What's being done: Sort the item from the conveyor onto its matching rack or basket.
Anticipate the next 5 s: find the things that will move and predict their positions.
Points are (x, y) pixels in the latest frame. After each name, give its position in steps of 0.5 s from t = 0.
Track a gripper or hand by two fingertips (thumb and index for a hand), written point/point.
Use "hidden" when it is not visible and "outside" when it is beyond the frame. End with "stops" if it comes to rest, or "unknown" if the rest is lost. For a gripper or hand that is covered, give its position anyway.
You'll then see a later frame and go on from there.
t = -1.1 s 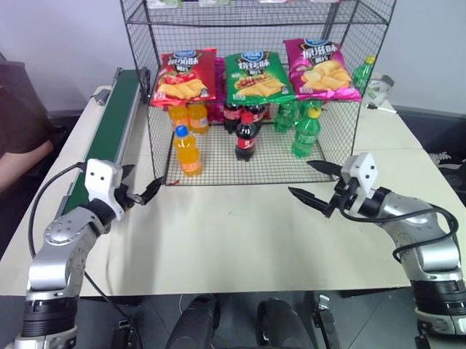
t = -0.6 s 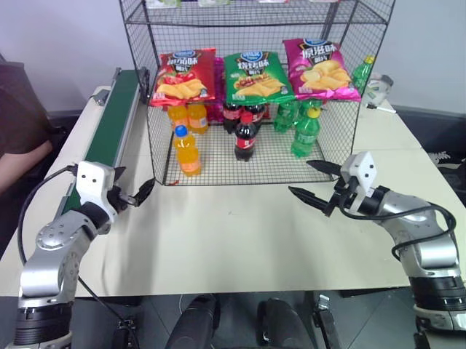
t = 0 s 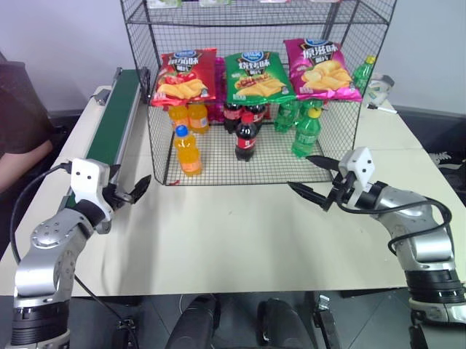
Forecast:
orange soda bottle with blue cap: (187, 152) (187, 152) (187, 152) (145, 127) (91, 96) (91, 75) (108, 73) (102, 86) (97, 97) (90, 113) (82, 129)
left gripper: (121, 164)/(151, 174) (120, 163)/(151, 174) (119, 167)/(150, 176) (119, 165)/(150, 173) (119, 163)/(151, 171) (86, 157)/(124, 160) (51, 154)/(95, 152) (42, 155)/(87, 151) (39, 156)/(84, 152) stops
right gripper: (287, 182)/(305, 157) (284, 180)/(302, 155) (280, 175)/(300, 151) (277, 176)/(295, 151) (273, 178)/(291, 152) (265, 180)/(281, 153) (256, 183)/(272, 154) (253, 183)/(269, 154) (244, 192)/(258, 161) (239, 193)/(254, 162) (232, 203)/(245, 170)
human hand: outside outside (104, 103)/(116, 121) (106, 84)/(125, 95) (61, 58)/(82, 58) (71, 48)/(86, 47) (95, 48)/(107, 47) outside outside outside outside

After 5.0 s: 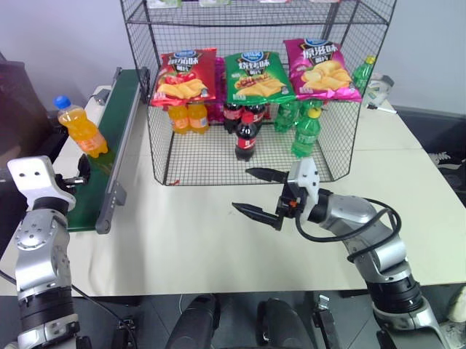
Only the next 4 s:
orange soda bottle with blue cap: (82, 129) (73, 148) (64, 168) (81, 167) (163, 157) (186, 148) (185, 149) stops
left gripper: (40, 159)/(84, 154) (40, 159)/(79, 154) (39, 160)/(74, 154) (59, 157)/(91, 152) (147, 147)/(175, 147) (172, 138)/(197, 137) (167, 135)/(196, 134) (160, 132)/(194, 132) (161, 136)/(191, 141)
right gripper: (232, 203)/(245, 170) (231, 204)/(244, 171) (231, 205)/(244, 171) (235, 203)/(248, 170) (252, 190)/(268, 159) (258, 185)/(275, 155) stops

